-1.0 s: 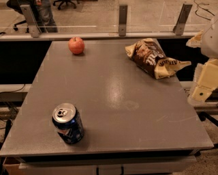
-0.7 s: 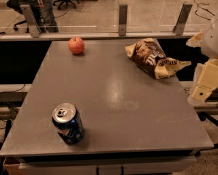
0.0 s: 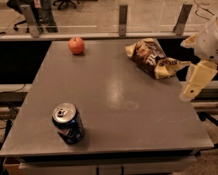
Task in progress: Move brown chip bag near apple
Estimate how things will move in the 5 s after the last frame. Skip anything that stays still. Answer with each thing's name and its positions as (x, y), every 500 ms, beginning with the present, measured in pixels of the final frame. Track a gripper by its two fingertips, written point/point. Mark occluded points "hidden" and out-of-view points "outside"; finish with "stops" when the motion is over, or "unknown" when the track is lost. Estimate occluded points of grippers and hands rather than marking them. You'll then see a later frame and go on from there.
brown chip bag: (154, 59) (154, 59) (154, 59) (154, 59) (154, 59) (153, 58) (152, 57) (150, 57) (150, 57) (143, 54) (134, 48)
robot gripper: (184, 98)/(182, 44) (172, 92)/(174, 42) (161, 84)/(166, 39) (156, 83)/(163, 42) (152, 80)/(160, 45) (150, 75)/(158, 48) (147, 70)/(155, 52) (151, 61)/(156, 51) (152, 60)/(156, 51) (145, 55)/(150, 47) (136, 48)/(141, 40)

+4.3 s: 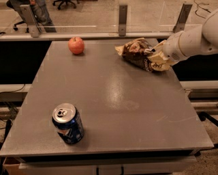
brown chip bag: (146, 56) (137, 50) (128, 44) (120, 40) (115, 39) (110, 39) (105, 40) (102, 41) (102, 42) (102, 42) (103, 42)
robot gripper: (148, 58)/(153, 49) (139, 51)/(144, 43) (130, 44)/(135, 36) (123, 39)/(127, 32) (117, 38)/(122, 31) (112, 37)/(117, 30) (107, 39)/(112, 32) (103, 41)/(108, 34) (100, 49)/(110, 31) (98, 58)/(114, 26) (107, 57)/(126, 23)

